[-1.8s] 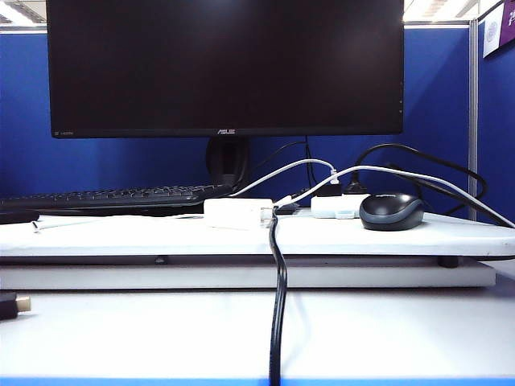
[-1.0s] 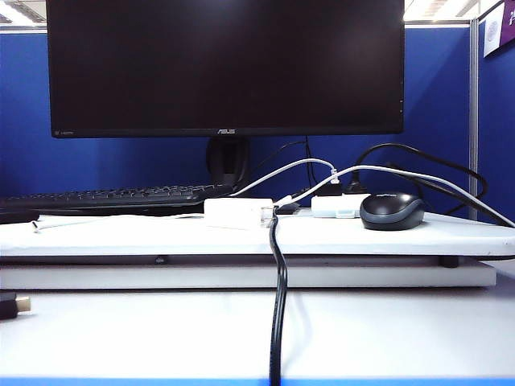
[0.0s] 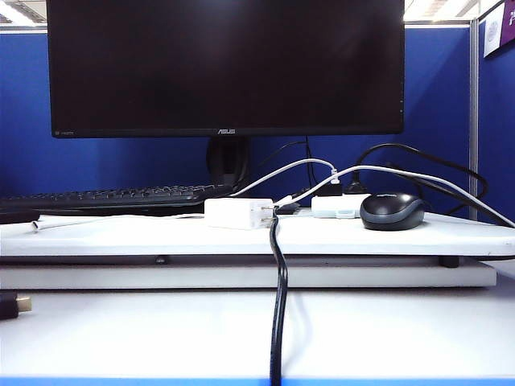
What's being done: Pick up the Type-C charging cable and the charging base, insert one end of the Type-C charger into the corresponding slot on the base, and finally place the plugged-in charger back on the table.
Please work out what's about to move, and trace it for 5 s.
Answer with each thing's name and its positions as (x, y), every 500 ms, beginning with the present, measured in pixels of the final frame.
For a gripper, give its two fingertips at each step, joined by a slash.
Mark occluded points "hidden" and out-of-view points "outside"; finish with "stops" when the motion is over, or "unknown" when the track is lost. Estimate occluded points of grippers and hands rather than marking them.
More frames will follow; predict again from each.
white Type-C cable: (282, 203) (282, 203) (282, 203) (282, 203) (282, 203) (282, 203) (283, 202) (283, 202) (283, 202) (285, 201) (294, 195)
robot's left gripper: outside (39, 172)/(47, 167) (25, 210)/(80, 176) (16, 228)/(68, 199) (19, 224)/(72, 199) (13, 241)/(69, 218) (40, 241)/(93, 217) (46, 241)/(89, 223) (48, 241)/(74, 230) (48, 241)/(74, 229) (60, 238)/(63, 236)

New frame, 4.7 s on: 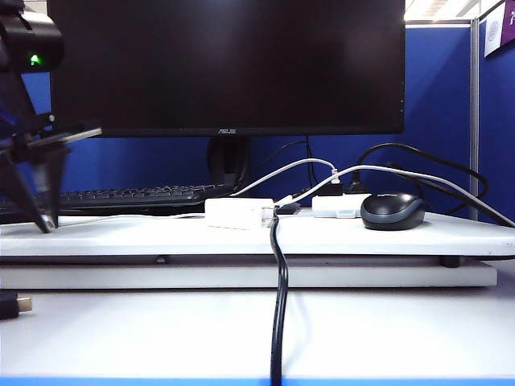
white Type-C cable: (286, 201) (299, 191) (313, 181) (345, 145) (371, 139) (408, 124) (434, 112) (423, 119) (413, 123) (410, 124) (407, 126)
robot's left gripper: (52, 240)/(65, 234) (89, 224)/(91, 222) (192, 40)/(192, 37) outside outside outside outside outside outside outside outside

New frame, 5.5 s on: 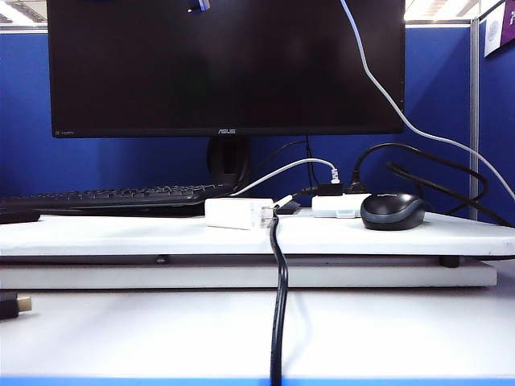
white Type-C cable: (409, 125) (408, 121) (384, 130) (377, 131) (369, 131) (377, 120) (378, 115) (372, 120) (363, 143) (350, 184) (336, 225)
robot's right gripper: outside outside outside outside (252, 30)/(291, 74) (228, 103)/(269, 124) (225, 190)/(262, 194) (209, 226)/(248, 228) (218, 226)/(242, 226) outside outside

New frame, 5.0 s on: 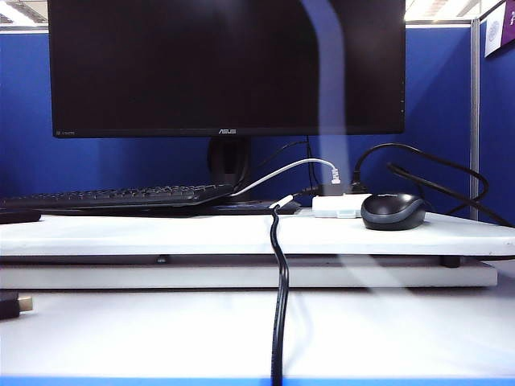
white Type-C cable: (336, 225) (333, 231) (312, 235) (300, 240) (295, 243) (293, 243) (291, 243) (291, 243) (287, 243) (290, 243) (303, 238)

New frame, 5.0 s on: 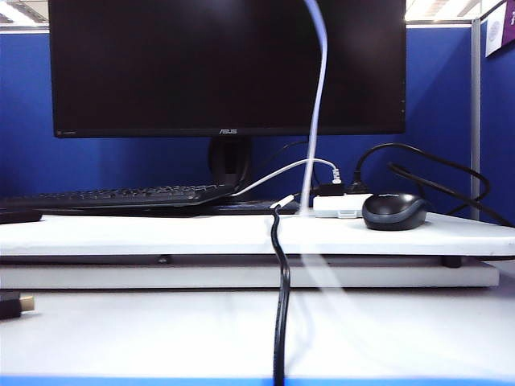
white Type-C cable: (304, 237) (325, 231) (330, 220) (348, 190) (346, 168) (309, 189) (304, 195) (301, 192) stops
white charging base: hidden hidden hidden hidden (198, 117) (179, 178) (177, 201) (183, 213) stops
robot's right gripper: outside outside outside (214, 4)/(238, 31) (178, 117)/(205, 132) (155, 172)/(184, 179) (159, 218)/(187, 220) (154, 198)/(198, 201) (178, 99)/(195, 105) outside outside

